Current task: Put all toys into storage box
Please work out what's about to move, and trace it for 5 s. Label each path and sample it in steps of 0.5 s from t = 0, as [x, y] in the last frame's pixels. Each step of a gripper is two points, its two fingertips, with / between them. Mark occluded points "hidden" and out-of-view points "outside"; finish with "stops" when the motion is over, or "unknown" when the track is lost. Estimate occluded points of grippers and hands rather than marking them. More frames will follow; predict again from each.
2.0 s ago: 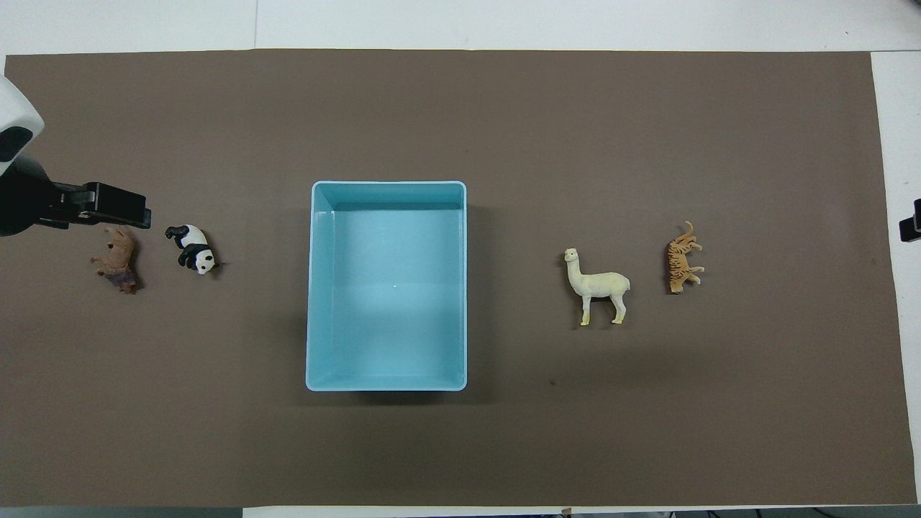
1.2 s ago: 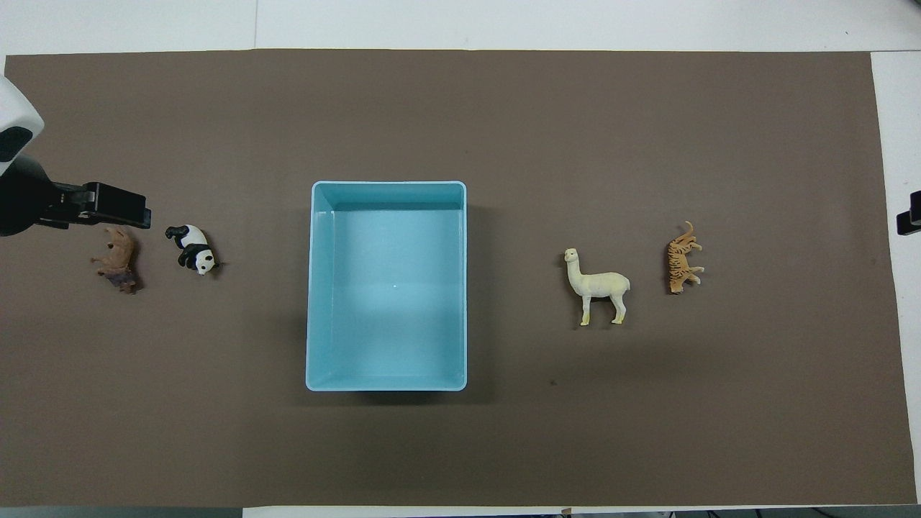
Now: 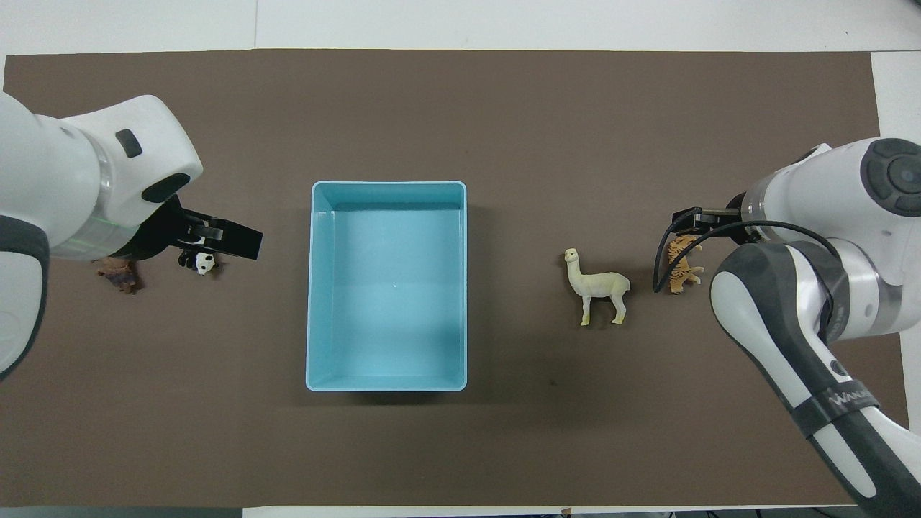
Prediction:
black and white toy panda: [191, 249] [191, 249] [191, 249] [191, 249] [191, 249] [190, 250] [299, 221] [395, 243] [419, 253] [419, 253] hidden
orange striped toy tiger: [682, 260] [682, 260] [682, 260] [679, 260] [681, 263] [692, 251] [816, 221] [842, 222] [787, 216] [708, 214] hidden
robot's left gripper: [245, 245]/[170, 230] [178, 228]/[98, 230] [159, 207]/[98, 224] [195, 230]/[147, 247] [209, 233]/[167, 247] [185, 214]/[154, 221] [300, 200]/[267, 214] [393, 232]/[351, 252] [234, 206]/[172, 218] [85, 220]/[25, 209] [113, 233]/[61, 222]
robot's right gripper: [742, 233]/[683, 229] [719, 251]/[666, 247] [704, 264]/[655, 260] [688, 263]/[663, 261] [687, 263]/[669, 262] [722, 230]/[702, 228] [819, 215]/[792, 215] [851, 220]/[822, 220] [760, 209]/[732, 210] [470, 250]/[447, 251] [422, 274]/[400, 277]

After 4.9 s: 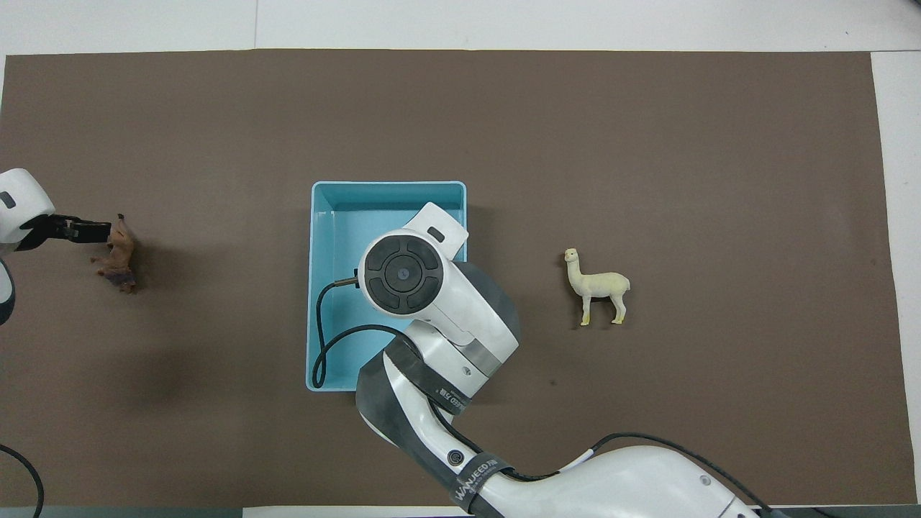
brown toy lion: [118, 259] [118, 259] [117, 260] [92, 254] [220, 246] [354, 238] [353, 248] stops
cream toy llama: [597, 286] [597, 286] hidden hidden hidden [597, 286] [597, 286] [596, 281] [591, 282] [515, 281] hidden
robot's left gripper: [102, 226]/[47, 215] [129, 243]/[79, 232] [137, 251]/[92, 241] [106, 222]/[97, 220] [222, 187]/[212, 189] [373, 224]/[357, 231] [306, 194]/[246, 224] [171, 213]/[87, 231] [153, 214]/[66, 218] [140, 224]/[52, 227] [128, 221]/[40, 225]
robot's right gripper: [419, 272]/[400, 274] [461, 253]/[402, 251] [604, 212]/[542, 229] [608, 217]/[577, 263] [613, 239]/[594, 288] [601, 264]/[587, 314] [613, 259]/[600, 308] [601, 259]/[590, 299] [590, 274]/[583, 295] [546, 242]/[530, 266] [435, 274]/[412, 286]

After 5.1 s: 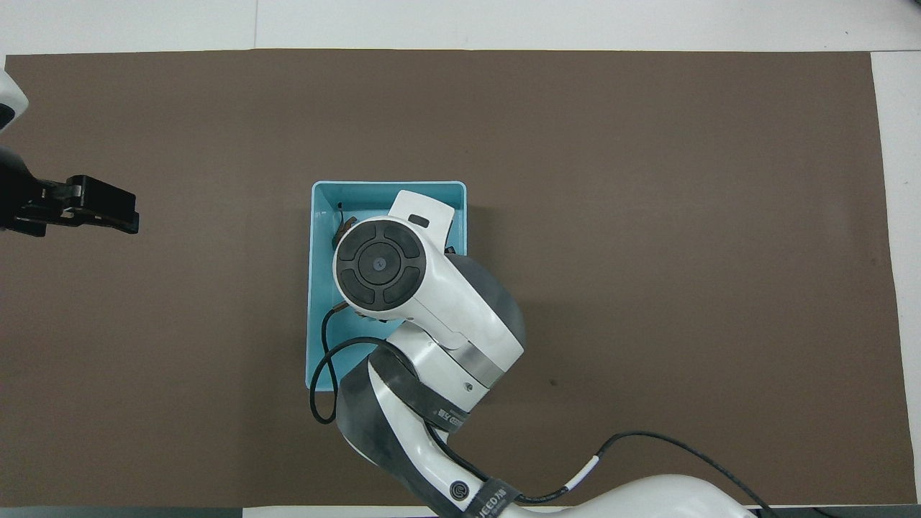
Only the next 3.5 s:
robot's left gripper: [129, 223]/[41, 227] [127, 238]/[40, 243] [126, 239]/[39, 244] [126, 239]/[39, 244] [114, 224]/[28, 231] [134, 232]/[55, 240] [136, 230]/[60, 237] [129, 227]/[53, 235]
robot's right gripper: [428, 275]/[405, 286] [434, 273]/[390, 281] [577, 202]/[507, 203] [881, 131]/[800, 129] outside/[868, 205] outside/[896, 238] outside/[882, 220] outside/[877, 218]

